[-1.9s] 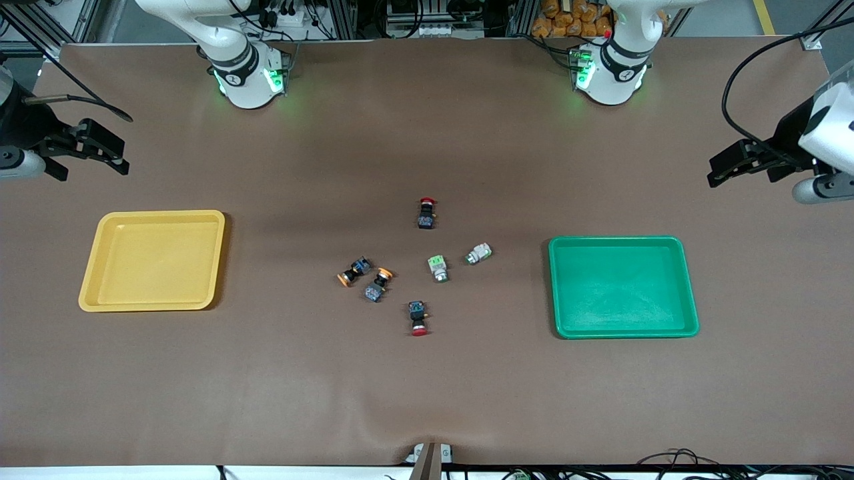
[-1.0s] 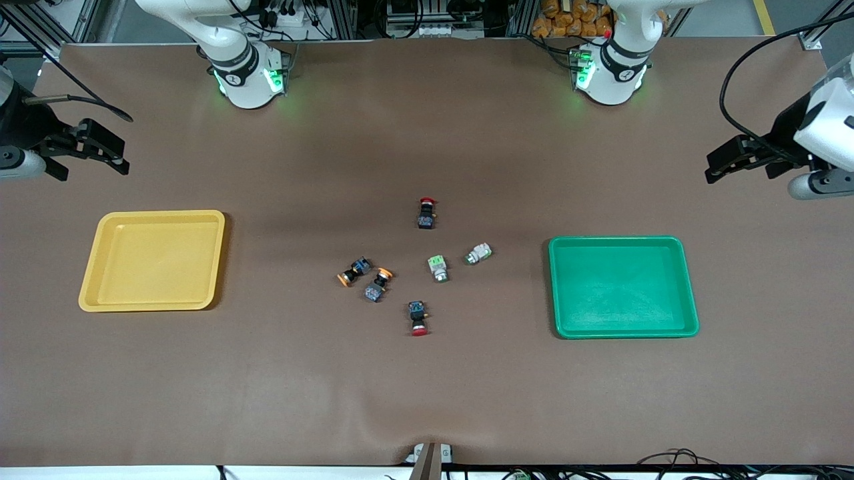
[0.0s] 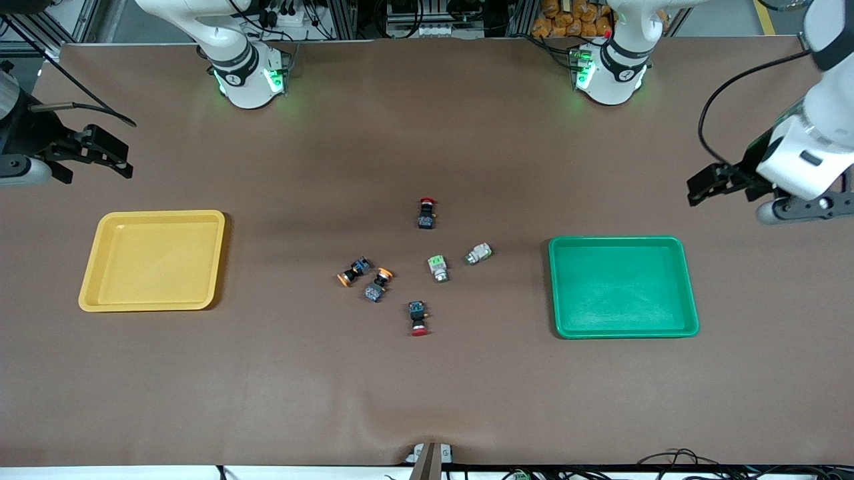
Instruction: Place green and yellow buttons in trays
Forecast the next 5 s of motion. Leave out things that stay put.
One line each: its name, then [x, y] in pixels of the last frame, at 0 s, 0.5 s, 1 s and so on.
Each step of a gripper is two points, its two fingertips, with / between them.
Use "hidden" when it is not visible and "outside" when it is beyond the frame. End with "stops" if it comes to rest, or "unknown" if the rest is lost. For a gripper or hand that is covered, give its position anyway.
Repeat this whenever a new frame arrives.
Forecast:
robot's left gripper: [692, 203]/[745, 198] [672, 225]/[721, 220] [665, 240]/[710, 234] [654, 246]/[697, 241] [592, 256]/[632, 255] [524, 264]/[558, 260] [465, 255]/[496, 245] [463, 260]/[493, 247] [465, 259]/[488, 247] [469, 266]/[490, 255] [529, 282]/[552, 271]
robot's right gripper: [74, 178]/[129, 173] [84, 188]/[137, 182] [115, 219]/[163, 215] [112, 241]/[159, 238] [155, 261]/[194, 260] [190, 257]/[227, 265] [249, 259]/[282, 275] [303, 254]/[334, 272] [329, 257]/[356, 278] [338, 260]/[363, 281] [345, 265]/[355, 273]

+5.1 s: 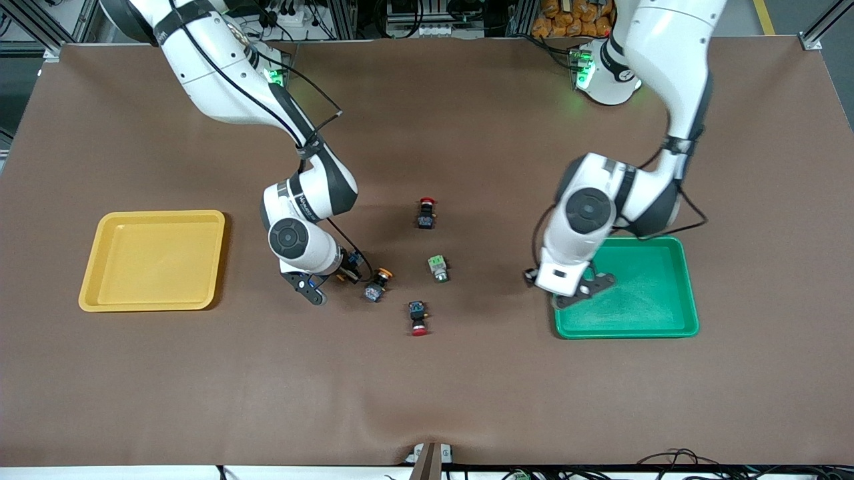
yellow button with dark body: [348, 267] [306, 265] [263, 263] [212, 259] [163, 254] [143, 253] [151, 257] hidden hidden [151, 257] [151, 257]
robot's left gripper: [536, 284]/[560, 273] [588, 294]/[613, 283] [599, 301]/[623, 290] [604, 304]/[627, 293] [611, 305]/[635, 294] [613, 300]/[636, 289] [625, 305]/[655, 290] [577, 296]/[613, 282] [450, 266]/[485, 253] [418, 260]/[451, 249] [425, 265]/[456, 253]
robot's right gripper: [345, 263]/[353, 271] [326, 263]/[335, 271] [266, 265]/[277, 271] [207, 263]/[219, 267] [159, 257]/[170, 258] [135, 257]/[151, 256] [131, 261]/[157, 260] [161, 255]/[189, 260] [222, 253]/[250, 263] [260, 255]/[288, 270] [301, 262]/[329, 285]

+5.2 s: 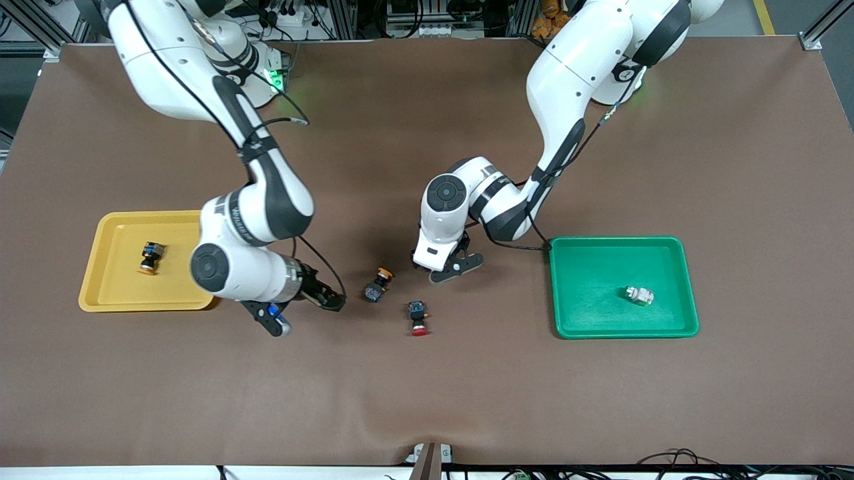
yellow button with dark body: [379, 284] [379, 284] [379, 284] [374, 284] [325, 281] [265, 273] [206, 265] [188, 257] [201, 247] stops
green button with white body: hidden hidden hidden [615, 302] [622, 312] [613, 313] [604, 313] stops
robot's left gripper: [425, 266]/[451, 255] [433, 274]/[447, 268] [508, 293]/[525, 287] [604, 293]/[621, 289] [611, 305]/[626, 302] [598, 308]/[614, 306] [592, 309]/[615, 306] [594, 314]/[630, 308] [607, 307]/[647, 300] [614, 298]/[657, 291] [620, 288]/[666, 281]
robot's right gripper: [318, 275]/[344, 298] [357, 271]/[381, 294] [370, 277]/[386, 291] [372, 281]/[382, 290] [325, 278]/[336, 287] [249, 274]/[262, 281] [198, 260]/[210, 264] [165, 255]/[186, 260] [163, 264]/[190, 269] [128, 305]/[163, 306] [55, 327]/[97, 325]

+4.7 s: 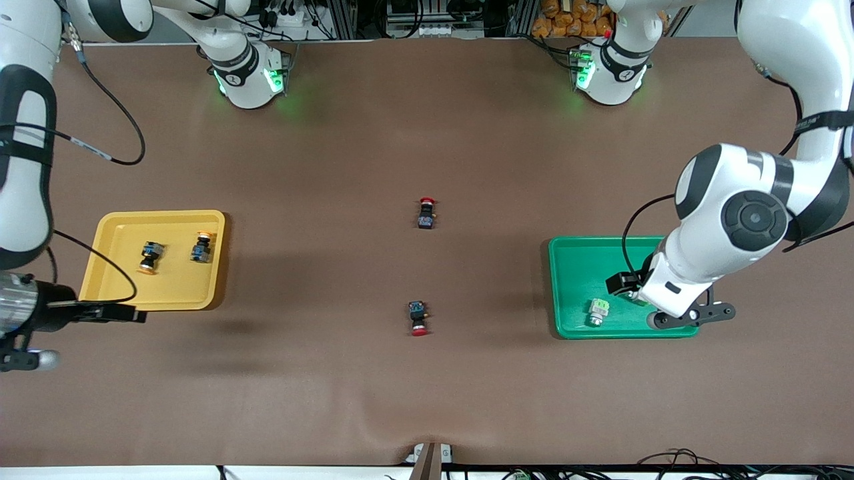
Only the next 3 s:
robot's left gripper: [617, 293]/[661, 286] [627, 284]/[675, 277] [654, 250]/[710, 246] [692, 230]/[750, 228] [693, 174]/[751, 171] [691, 147]/[748, 143] [700, 140]/[760, 135]
robot's right gripper: [107, 318]/[144, 318] [27, 308]/[73, 305] [19, 204]/[71, 207] [55, 180]/[107, 184] [69, 168]/[121, 167] [48, 175]/[102, 171] [47, 176]/[102, 173]

